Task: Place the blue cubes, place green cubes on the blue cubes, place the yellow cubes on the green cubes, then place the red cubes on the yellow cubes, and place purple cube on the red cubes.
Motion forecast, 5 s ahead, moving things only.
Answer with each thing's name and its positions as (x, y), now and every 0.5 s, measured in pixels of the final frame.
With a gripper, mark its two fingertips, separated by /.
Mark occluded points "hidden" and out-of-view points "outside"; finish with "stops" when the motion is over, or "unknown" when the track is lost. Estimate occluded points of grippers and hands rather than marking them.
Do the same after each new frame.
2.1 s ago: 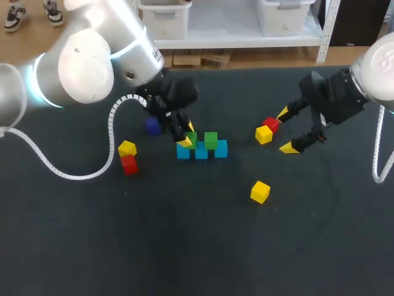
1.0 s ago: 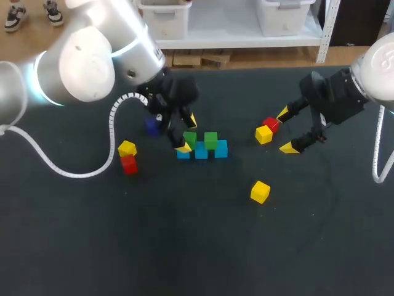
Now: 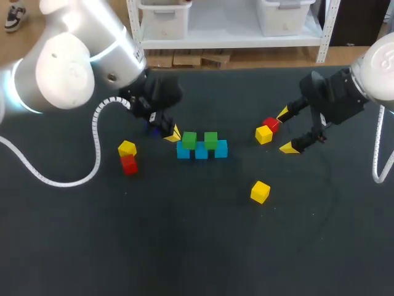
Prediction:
robot's left gripper: (177, 138)/(177, 138) (178, 139)/(178, 139) (180, 140)/(180, 140) (175, 138)/(175, 139) (158, 127)/(154, 147) (132, 120)/(126, 149) (117, 121)/(107, 150) stops
robot's right gripper: (283, 149)/(280, 121) (283, 149)/(280, 121) (283, 149)/(280, 121) (283, 149)/(280, 121) (283, 149)/(280, 121) (283, 149)/(280, 121) (283, 149)/(280, 121) (284, 156)/(272, 124) (296, 175)/(269, 146) (287, 188)/(252, 168) (278, 194)/(248, 176)

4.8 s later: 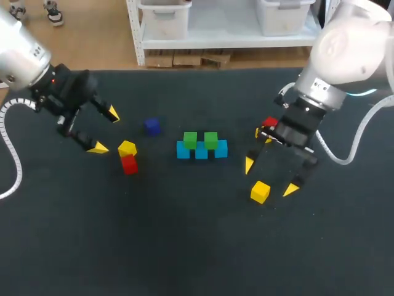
yellow cube: (260, 192) (260, 192) (260, 190) (254, 170) (240, 139) (221, 132) (209, 130) (205, 130) (202, 131) stops
robot's right gripper: (282, 194)/(247, 173) (271, 193)/(253, 182) (266, 194)/(254, 188) (260, 174)/(250, 166) (243, 137)/(239, 127) (221, 133)/(221, 123) (207, 133)/(207, 123) (202, 132)/(203, 121) stops

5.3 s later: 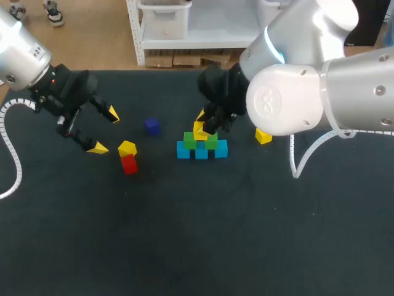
robot's right gripper: (200, 133)/(201, 123) (200, 134)/(200, 122) (201, 140)/(203, 112) (222, 134)/(222, 104) (262, 131)/(251, 101) (277, 136)/(262, 109) (272, 137)/(261, 120) (267, 139)/(255, 125) (269, 142)/(258, 128) (272, 141)/(262, 126) (271, 140)/(263, 129)

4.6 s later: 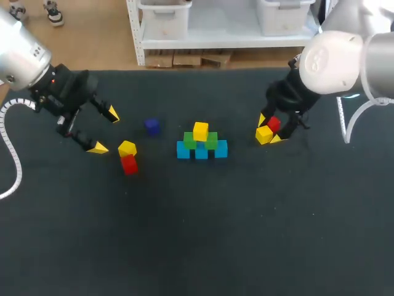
yellow cube: (264, 135) (265, 136) (258, 131) (247, 122) (235, 124) (222, 129) (217, 131) (215, 131) stops
robot's right gripper: (272, 141)/(262, 127) (270, 139)/(263, 130) (266, 134)/(261, 124) (250, 126)/(249, 117) (237, 128)/(237, 118) (226, 133)/(225, 124) (220, 136)/(219, 126) stops

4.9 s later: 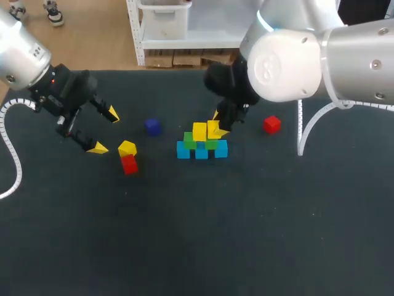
yellow cube: (127, 149) (127, 149) (127, 149) (127, 149) (127, 149) (127, 149) (127, 149) (127, 149) (127, 149) (128, 146) (130, 137)
robot's left gripper: (116, 121)/(105, 150) (116, 121)/(105, 150) (116, 121)/(105, 150) (116, 121)/(105, 150) (116, 121)/(105, 150) (116, 121)/(105, 150) (116, 121)/(105, 150) (117, 122)/(98, 151) (131, 127)/(112, 154) (135, 129)/(116, 155) (132, 143)/(125, 152)
robot's right gripper: (218, 133)/(217, 124) (217, 134)/(216, 125) (217, 134)/(216, 125) (218, 140)/(216, 118) (232, 126)/(233, 100) (267, 126)/(270, 101) (283, 133)/(284, 107) stops

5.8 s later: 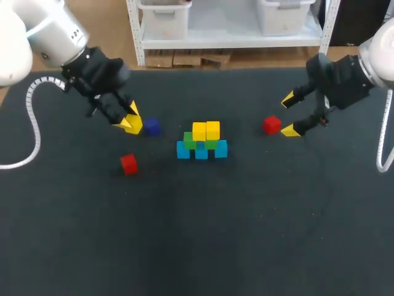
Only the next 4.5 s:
yellow cube: (133, 124) (151, 124) (167, 125) (174, 129) (178, 129) (181, 128) (183, 128) stops
robot's left gripper: (135, 116)/(129, 126) (152, 115)/(148, 125) (167, 117)/(164, 127) (174, 122)/(173, 131) (180, 120)/(179, 129) (182, 119)/(181, 129) (184, 120)/(183, 129) stops

